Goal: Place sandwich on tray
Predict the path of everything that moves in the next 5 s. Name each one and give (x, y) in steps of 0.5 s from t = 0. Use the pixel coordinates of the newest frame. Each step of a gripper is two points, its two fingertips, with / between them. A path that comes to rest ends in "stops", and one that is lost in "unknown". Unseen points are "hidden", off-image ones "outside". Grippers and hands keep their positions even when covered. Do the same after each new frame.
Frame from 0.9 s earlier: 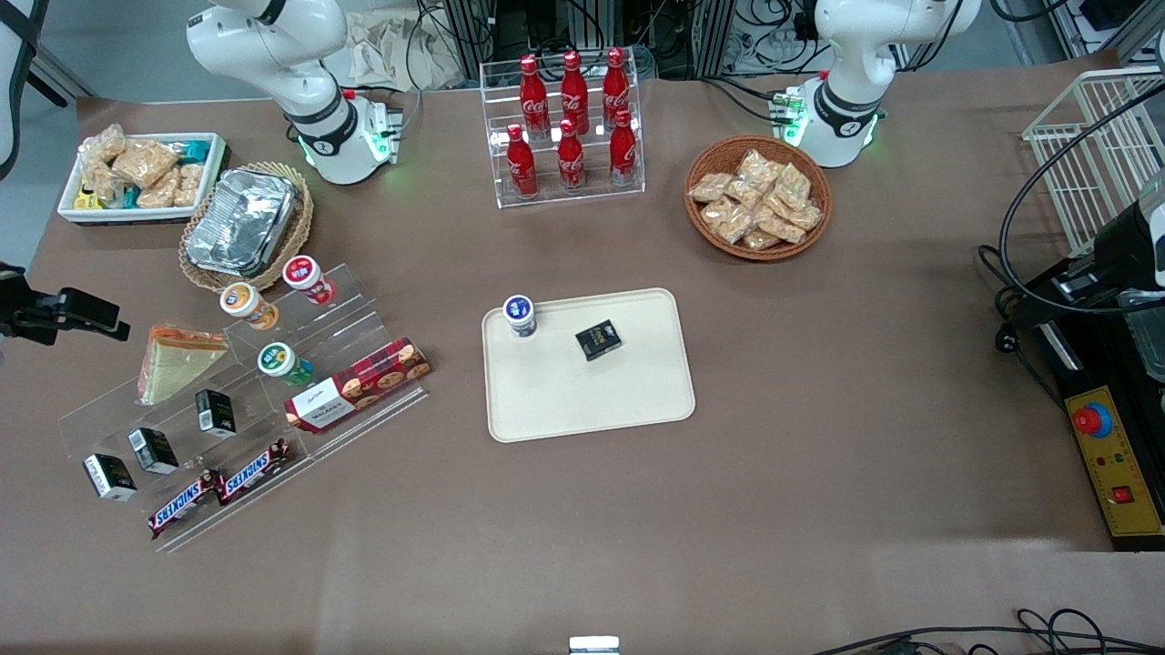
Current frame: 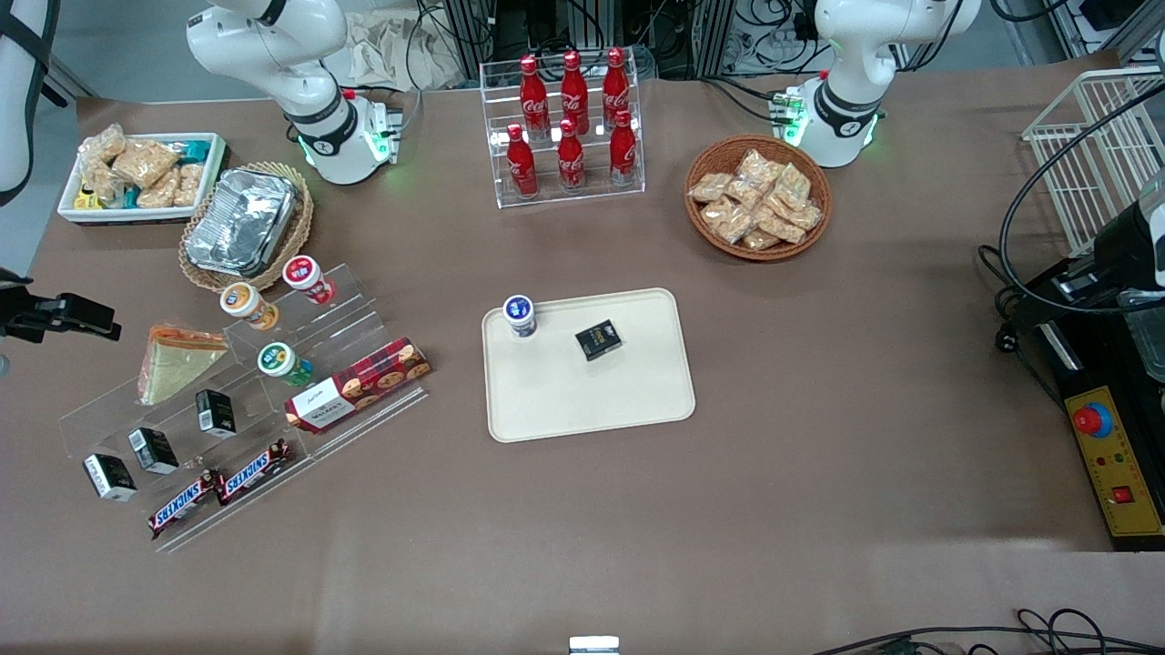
wrapped triangular sandwich: (178, 360) (178, 360) (178, 360) (178, 360) (178, 360) (178, 360) (179, 361) (181, 363) (130, 379) (129, 389) (220, 388)
gripper: (45, 334)/(115, 333) (18, 328)/(85, 334) (20, 321)/(72, 348) (41, 341)/(69, 381) (102, 354)/(126, 397) (128, 350)/(149, 392) (160, 349)/(183, 388) (175, 358)/(186, 375) (132, 378)/(146, 391) (110, 385)/(123, 388) (213, 380)/(228, 377)

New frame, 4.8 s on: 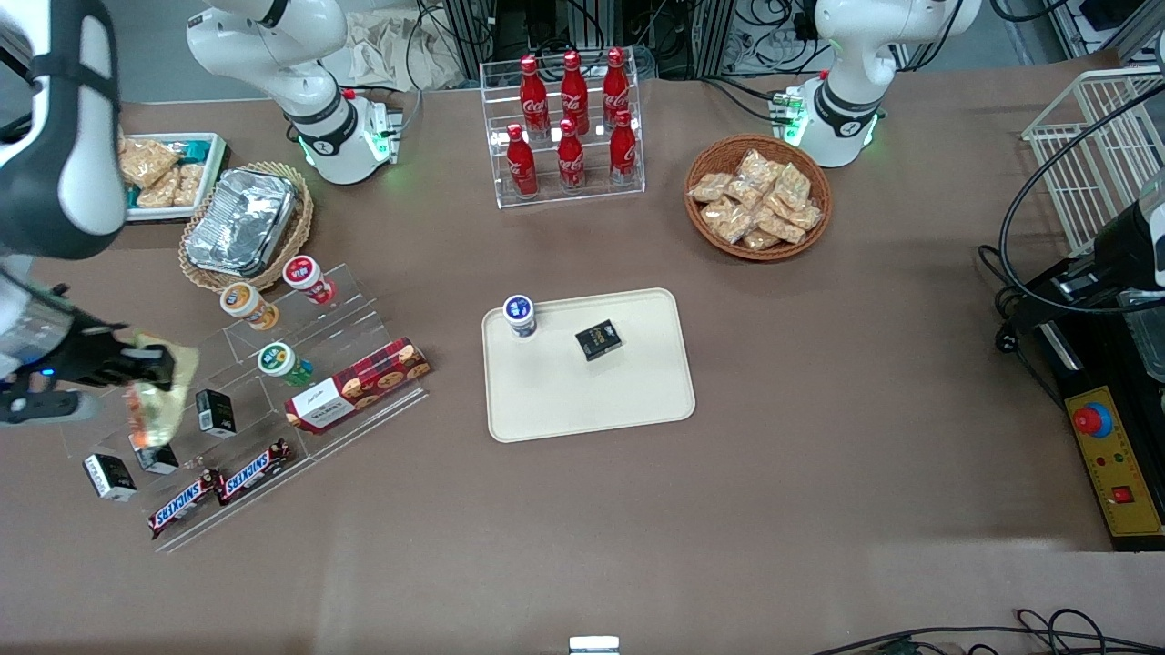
wrapped triangular sandwich: (157, 391) (301, 384) (445, 376) (551, 371) (566, 393) (566, 398) (577, 397) stops
gripper: (157, 385)/(172, 384) (313, 362)/(328, 355) (438, 366)/(447, 355) (543, 378)/(547, 367) (558, 401)/(560, 391) (562, 400)/(562, 390) (575, 400)/(574, 391) (578, 410)/(575, 378) (555, 397)/(567, 355) (427, 371)/(472, 332) (195, 383)/(267, 357)

